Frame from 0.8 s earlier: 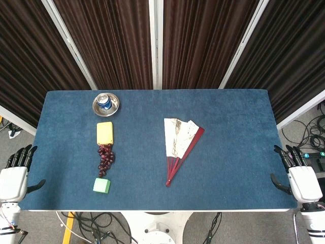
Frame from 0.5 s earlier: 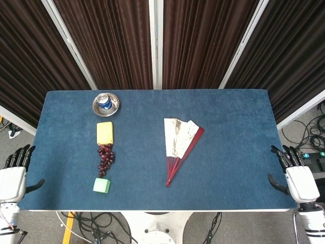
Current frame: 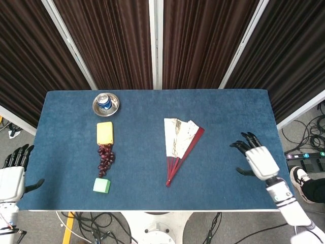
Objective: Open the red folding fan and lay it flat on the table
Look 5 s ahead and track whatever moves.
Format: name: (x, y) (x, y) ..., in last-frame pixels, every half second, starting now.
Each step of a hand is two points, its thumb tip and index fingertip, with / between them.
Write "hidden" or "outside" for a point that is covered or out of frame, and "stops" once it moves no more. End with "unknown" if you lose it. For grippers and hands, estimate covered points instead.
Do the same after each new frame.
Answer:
red folding fan: (180, 144) (180, 144) (180, 144) (178, 143) (174, 140) (176, 141) (173, 138) (166, 133) (157, 128) stops
left robot hand: (44, 179)/(34, 146) (43, 179)/(32, 145) (43, 179)/(32, 146) (43, 181)/(32, 147) (44, 177)/(33, 143) (64, 164)/(53, 129) (96, 153)/(88, 118) (123, 155)/(121, 121) (137, 150)/(136, 123) (130, 143)/(129, 128) (121, 138)/(120, 131)
right robot hand: (237, 169)/(230, 145) (201, 158)/(196, 139) (191, 153)/(185, 141) (188, 154)/(182, 144) (180, 150)/(174, 142) (176, 143)/(171, 136) (172, 139)/(166, 133) (164, 133)/(158, 128) (156, 129)/(150, 124) (163, 131)/(157, 125) (173, 135)/(166, 128)

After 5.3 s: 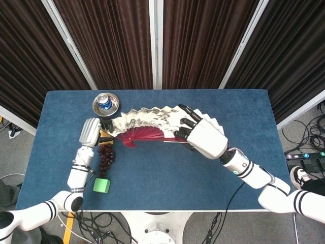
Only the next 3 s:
red folding fan: (161, 127) (164, 130) (163, 136) (162, 145) (162, 149) stops
left robot hand: (113, 139)/(112, 131) (108, 139)/(107, 131) (110, 138)/(109, 124) (110, 141)/(116, 116) (110, 142)/(115, 119) (86, 156)/(85, 125) (53, 169)/(43, 136)
right robot hand: (182, 143)/(175, 134) (196, 151)/(189, 146) (207, 150)/(193, 135) (219, 155)/(204, 130) (228, 156)/(215, 128) (248, 160)/(240, 131) (273, 167)/(274, 138)

